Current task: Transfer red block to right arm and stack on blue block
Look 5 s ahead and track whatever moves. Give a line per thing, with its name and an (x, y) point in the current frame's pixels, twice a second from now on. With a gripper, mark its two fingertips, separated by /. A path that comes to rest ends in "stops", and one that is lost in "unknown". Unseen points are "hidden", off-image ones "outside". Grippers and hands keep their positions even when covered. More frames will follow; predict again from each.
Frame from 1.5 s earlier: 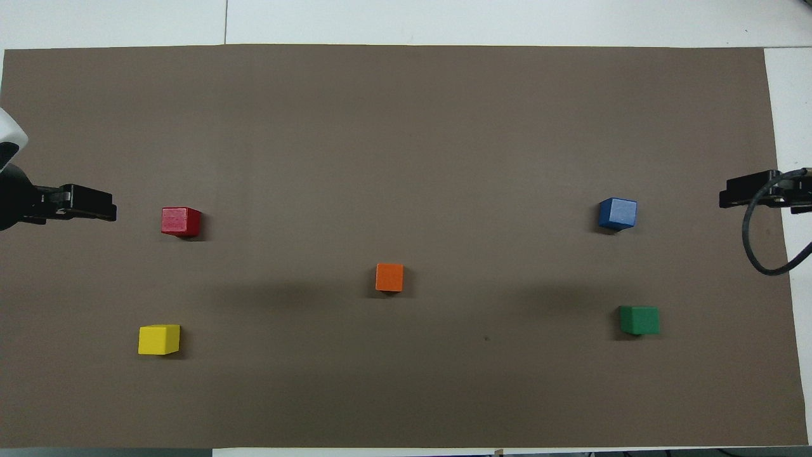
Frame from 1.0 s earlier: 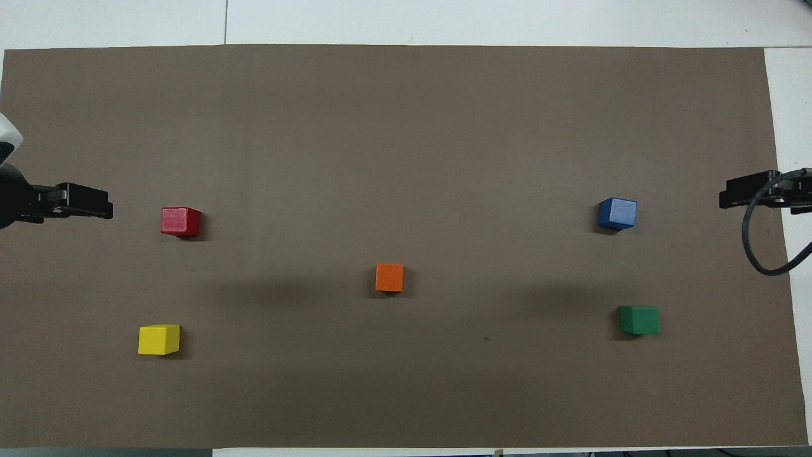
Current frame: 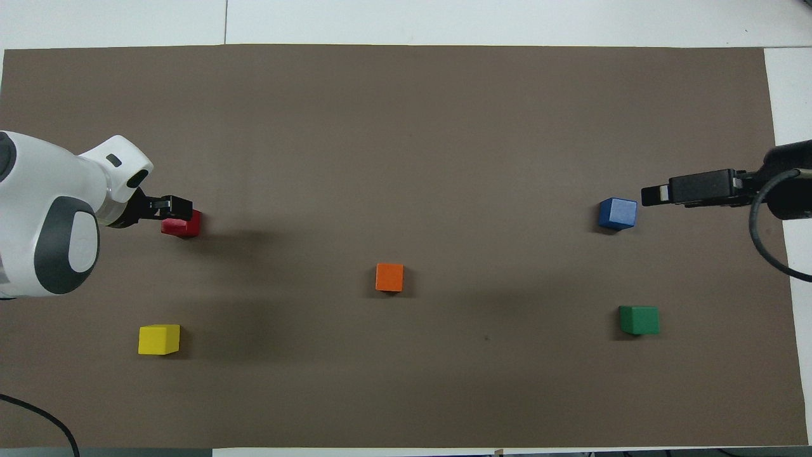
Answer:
red block: (181, 222) (183, 223) (184, 223) (183, 223) (194, 225) (250, 224) (328, 210) (378, 220) (393, 241) (391, 265) (392, 251)
robot's left gripper: (183, 211)/(135, 214) (196, 215)/(149, 216) (205, 222)/(161, 222) (199, 220)/(174, 226) (192, 211)/(168, 230) (283, 213)/(270, 249) (358, 199)/(360, 239) (384, 199)/(392, 236) (404, 225)/(413, 263) (397, 244)/(411, 283) (395, 228)/(412, 265)
robot's right gripper: (684, 199)/(645, 197) (588, 203)/(585, 205) (520, 224)/(546, 228) (460, 241)/(501, 240) (426, 248)/(470, 234) (406, 253)/(449, 237) (396, 253)/(438, 237) (394, 253)/(436, 237) stops

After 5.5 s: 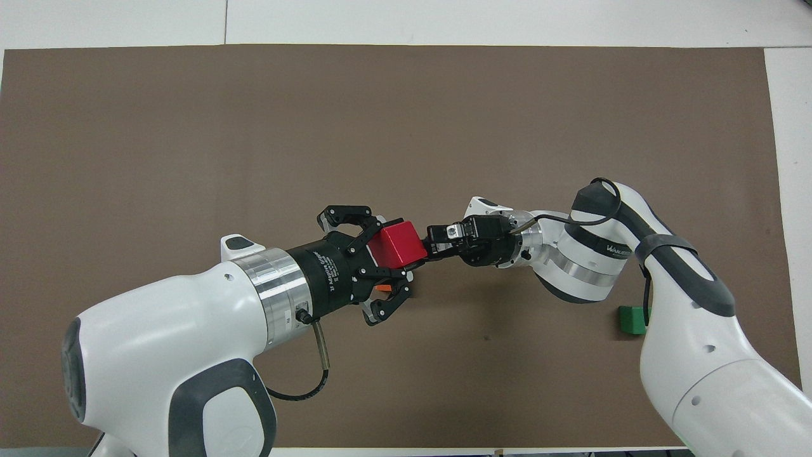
red block: (397, 245) (403, 239) (412, 240) (414, 243) (413, 244) (410, 238) (405, 223) (457, 191) (566, 193) (651, 198) (663, 194)
robot's left gripper: (400, 222)/(418, 257) (404, 215)/(422, 249) (415, 216)/(433, 249) (418, 221)/(435, 254) (416, 222)/(432, 256) (408, 218)/(435, 279) (304, 180)/(328, 247) (207, 161)/(220, 228) (141, 151)/(131, 212) (114, 171)/(64, 205) (117, 197)/(53, 212)
robot's right gripper: (390, 251)/(428, 234) (389, 249)/(426, 232) (389, 249)/(426, 232) (385, 248)/(410, 237) (383, 249)/(404, 238) (377, 247)/(396, 236) (380, 222)/(395, 208) (436, 188)/(436, 164) (558, 192)/(543, 174) (654, 191)/(626, 185) (672, 188)/(641, 183)

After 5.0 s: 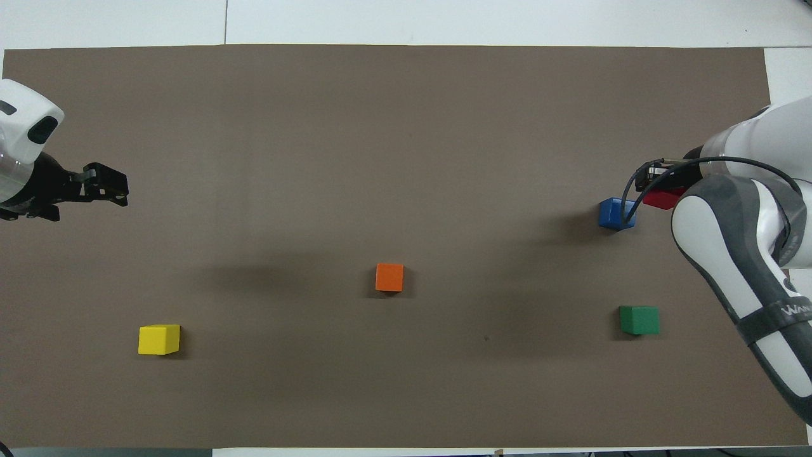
red block: (664, 194) (648, 197) (642, 203) (638, 206) (634, 207) (624, 208) stops
robot's left gripper: (117, 200)/(53, 214) (123, 220)/(57, 233) (140, 212)/(78, 226) (146, 213)/(86, 225) (138, 206)/(77, 218) (125, 204)/(60, 212) stops
robot's right gripper: (671, 187)/(640, 183) (657, 192)/(628, 184) (652, 199)/(624, 191) (649, 204)/(621, 195) (646, 203)/(619, 195) (634, 204)/(606, 195) (636, 204)/(608, 195) (638, 205)/(610, 196) (642, 205)/(614, 196) (641, 205)/(614, 196) (642, 207)/(608, 196)

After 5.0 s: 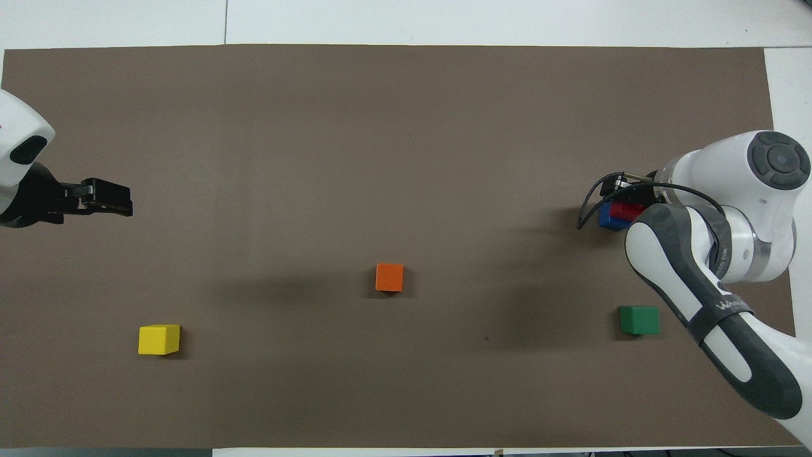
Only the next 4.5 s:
robot's right gripper: (643, 207)/(607, 195) (642, 208)/(597, 194) (632, 206)/(587, 195) (640, 211)/(593, 202) (676, 212)/(625, 206) (726, 212)/(666, 207) (779, 245)/(711, 242) (801, 204)/(730, 202) (807, 194)/(736, 190) (809, 197)/(738, 192)

